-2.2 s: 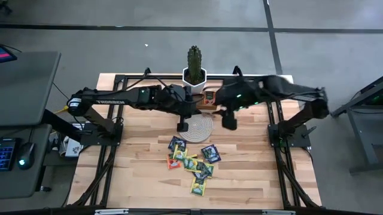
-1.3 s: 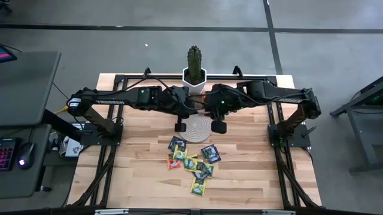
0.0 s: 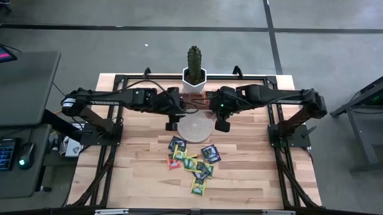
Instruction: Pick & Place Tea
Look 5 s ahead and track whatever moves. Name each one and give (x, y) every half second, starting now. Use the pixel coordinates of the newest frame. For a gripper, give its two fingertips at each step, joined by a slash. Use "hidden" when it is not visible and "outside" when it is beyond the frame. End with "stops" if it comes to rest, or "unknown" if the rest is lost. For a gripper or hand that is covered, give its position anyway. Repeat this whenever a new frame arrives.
orange tea packet: (206, 110) (210, 104) (211, 100) stops
robot's left gripper: (185, 106)/(185, 114) (178, 115)/(179, 123) (170, 115)/(170, 122) (168, 113)/(168, 120) (168, 113)/(168, 120) (168, 113)/(168, 120) (167, 119)/(167, 126) (163, 132)/(163, 138) (159, 142)/(159, 148) (158, 148)/(159, 153) (163, 154)/(164, 159)
robot's right gripper: (214, 113)/(214, 113) (214, 108)/(214, 108) (216, 94)/(216, 94) (211, 96)/(211, 96) (213, 96)/(213, 96) (212, 98)/(213, 96) (211, 101)/(212, 97) (201, 124)/(201, 124) (183, 152)/(183, 152) (175, 165)/(175, 165) (178, 166)/(178, 166)

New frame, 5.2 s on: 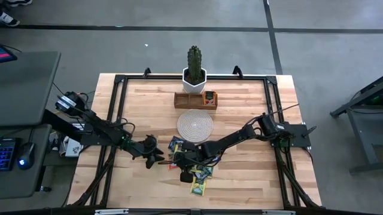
orange tea packet: (174, 161) (174, 161) (175, 162) (173, 161) (172, 161) (171, 161) (171, 160) (170, 158) (168, 154) (170, 149) (173, 146)
robot's left gripper: (164, 154)/(165, 159) (164, 154)/(165, 159) (163, 154)/(164, 158) (165, 155)/(167, 159) (165, 157)/(168, 160) (166, 157)/(169, 159) (167, 156)/(167, 156) (165, 158)/(165, 158) (164, 153)/(164, 153) (166, 147)/(166, 147) (169, 144)/(169, 144)
robot's right gripper: (178, 166)/(178, 166) (178, 166)/(178, 166) (180, 168)/(180, 168) (179, 166)/(179, 166) (179, 165)/(179, 165) (178, 165)/(178, 165) (178, 165)/(178, 165) (176, 168)/(176, 166) (173, 160)/(173, 155) (175, 148)/(175, 142) (175, 145)/(175, 136)

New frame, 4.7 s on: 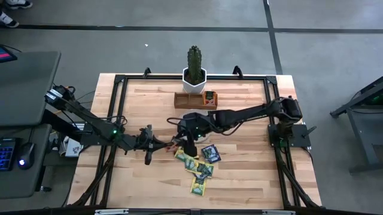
orange tea packet: (171, 147) (174, 145) (174, 145) (174, 144) (176, 143) (185, 138) (203, 127) (209, 105) (209, 99) stops
robot's left gripper: (168, 145)/(168, 145) (169, 144)/(169, 144) (170, 143)/(170, 143) (170, 143)/(170, 143) (170, 140)/(170, 141) (167, 132)/(168, 141) (158, 126)/(160, 134) (157, 125)/(159, 132) (156, 123)/(159, 130) stops
robot's right gripper: (175, 145)/(176, 138) (175, 147)/(175, 138) (174, 146)/(174, 140) (174, 143)/(174, 142) (174, 142)/(174, 142) (186, 141)/(186, 141) (205, 126)/(205, 126) (214, 99)/(214, 99) (211, 94)/(211, 94) (212, 95)/(212, 95) (212, 98)/(212, 98)

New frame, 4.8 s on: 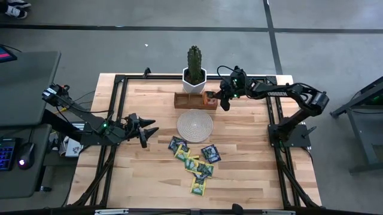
robot's left gripper: (156, 121)/(159, 128) (156, 121)/(159, 127) (156, 122)/(159, 128) (157, 124)/(159, 131) (157, 127)/(159, 134) (159, 133)/(160, 140) (164, 143)/(164, 150) (167, 149)/(167, 150) (178, 163)/(178, 163) (191, 166)/(191, 166) (191, 166)/(191, 166)
robot's right gripper: (213, 97)/(213, 97) (211, 97)/(211, 97) (212, 99)/(212, 98) (212, 103)/(213, 100) (210, 123)/(210, 120) (211, 135)/(211, 135) (207, 155)/(207, 155) (208, 159)/(208, 159) (208, 158)/(208, 158) (208, 160)/(208, 159) (211, 162)/(211, 162)

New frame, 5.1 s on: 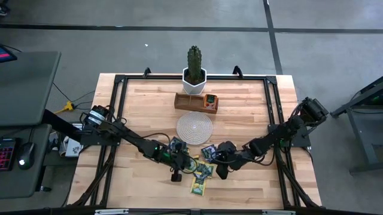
green-yellow tea packet: (199, 167) (200, 167) (200, 167) (200, 167) (200, 166) (200, 164) (199, 162) (199, 162) (199, 162) (200, 160) (202, 155)
robot's right gripper: (211, 162)/(211, 162) (211, 162)/(211, 162) (206, 164)/(207, 162) (199, 164)/(203, 163) (202, 164)/(206, 164) (203, 162)/(207, 162) (196, 167)/(200, 165) (199, 165)/(202, 164) (200, 165)/(202, 164) (201, 166)/(201, 166) (205, 162)/(205, 162)

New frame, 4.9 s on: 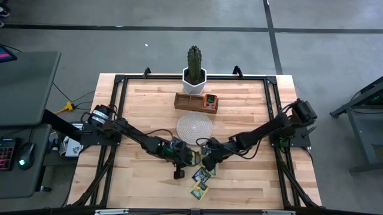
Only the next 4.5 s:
green-yellow tea packet: (201, 157) (208, 145) (211, 126) (206, 112) (199, 106) (195, 102) (195, 102) (195, 102) (195, 102) hidden
robot's left gripper: (192, 165)/(192, 165) (194, 159)/(194, 159) (188, 146)/(188, 146) (182, 136)/(182, 136) (172, 131)/(172, 131) (170, 134)/(170, 134) stops
robot's right gripper: (204, 162)/(204, 162) (213, 154)/(213, 154) (218, 124)/(218, 124) (214, 108)/(214, 108) (203, 101)/(203, 101) (204, 98)/(204, 98) (202, 98)/(202, 98) (203, 99)/(203, 98) (203, 99)/(203, 95) (196, 112)/(197, 108)

